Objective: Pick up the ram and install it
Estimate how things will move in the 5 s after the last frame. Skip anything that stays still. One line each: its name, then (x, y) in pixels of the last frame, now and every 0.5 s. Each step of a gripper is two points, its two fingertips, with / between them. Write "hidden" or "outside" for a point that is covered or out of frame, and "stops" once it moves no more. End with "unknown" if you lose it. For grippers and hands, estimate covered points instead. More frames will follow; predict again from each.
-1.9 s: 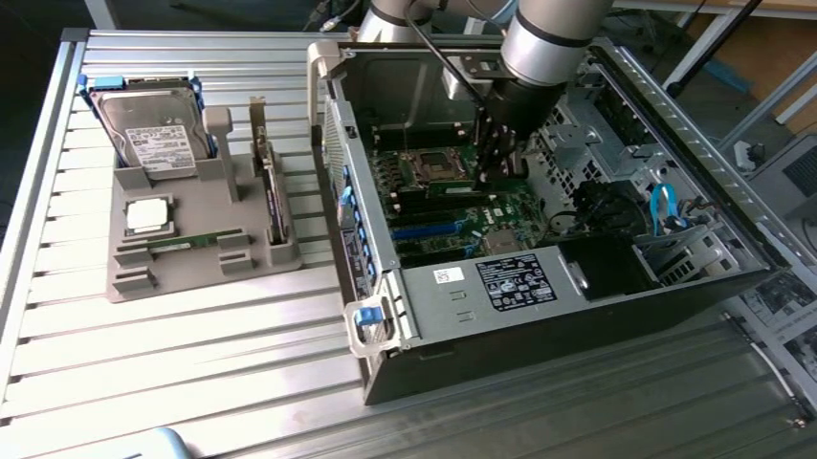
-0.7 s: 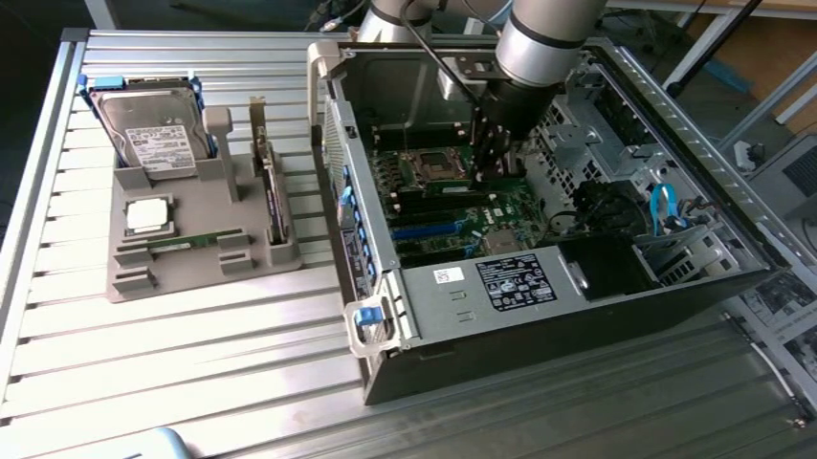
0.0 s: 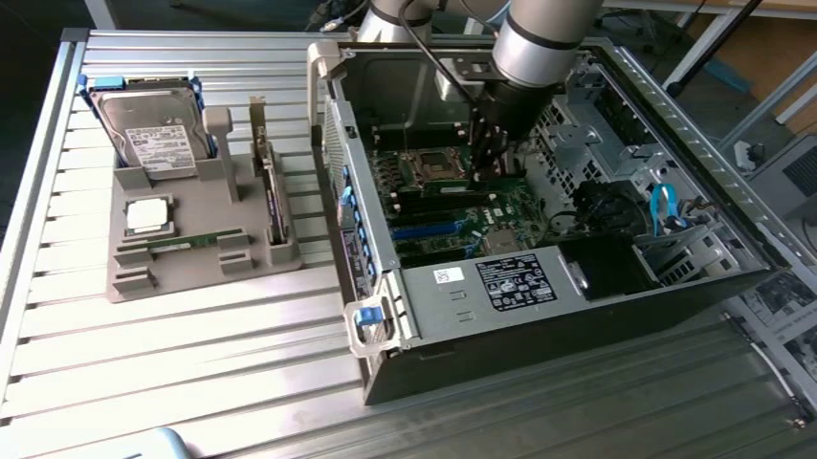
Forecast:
green RAM stick: (468, 186) (467, 186) (465, 186) (464, 185) (462, 185) (457, 186) (453, 186) (453, 188) stops
gripper: (473, 185)/(474, 187) (472, 185)/(473, 187) (471, 185)/(471, 187) (469, 185)/(470, 187) (466, 184)/(467, 186) (459, 184)/(460, 187) (456, 185)/(457, 187) (456, 185)/(457, 187) stops

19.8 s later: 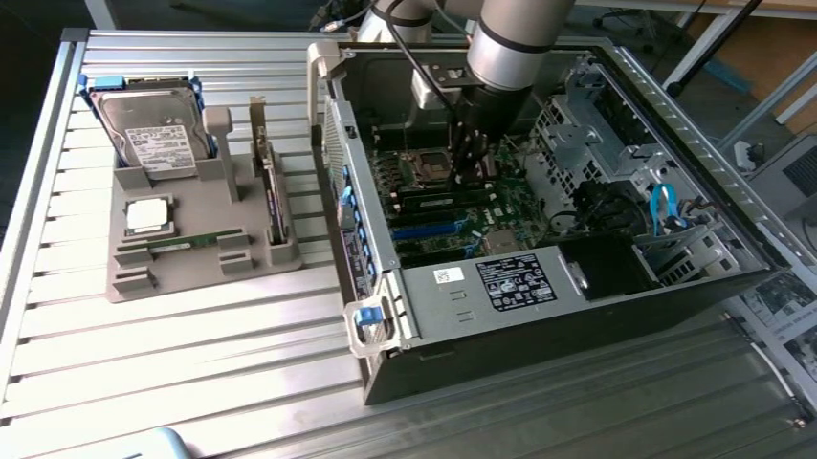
gripper: (455, 188)/(455, 188) (455, 188)/(455, 188) (456, 188)/(456, 188) (456, 188)/(457, 188) (459, 187)/(459, 188) (465, 187)/(465, 187) (474, 186)/(474, 186) (481, 185)/(481, 185) (488, 184)/(488, 185) (493, 184)/(493, 184) (497, 183)/(497, 184)

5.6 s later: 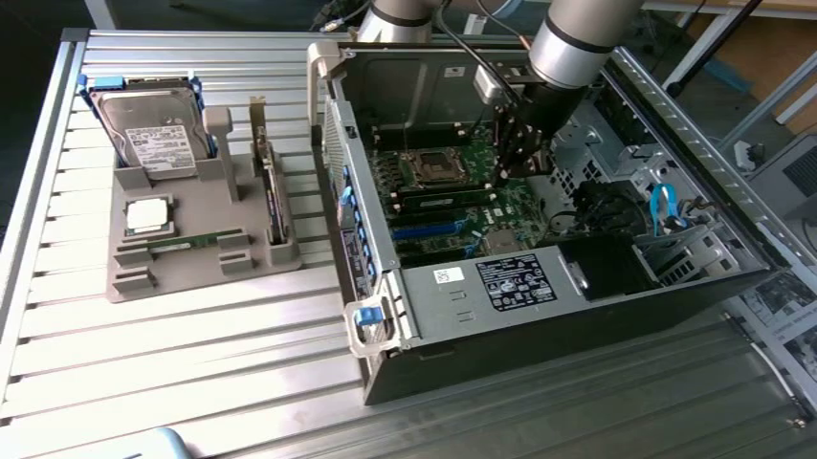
gripper: (498, 183)/(499, 184) (498, 183)/(499, 184) (498, 183)/(499, 184) (497, 184)/(497, 185) (496, 187)/(496, 188) (494, 190)/(494, 191) (494, 190)/(494, 190) (496, 186)/(496, 186) (493, 185)/(493, 186) (483, 186)/(483, 187) (472, 187)/(472, 188)

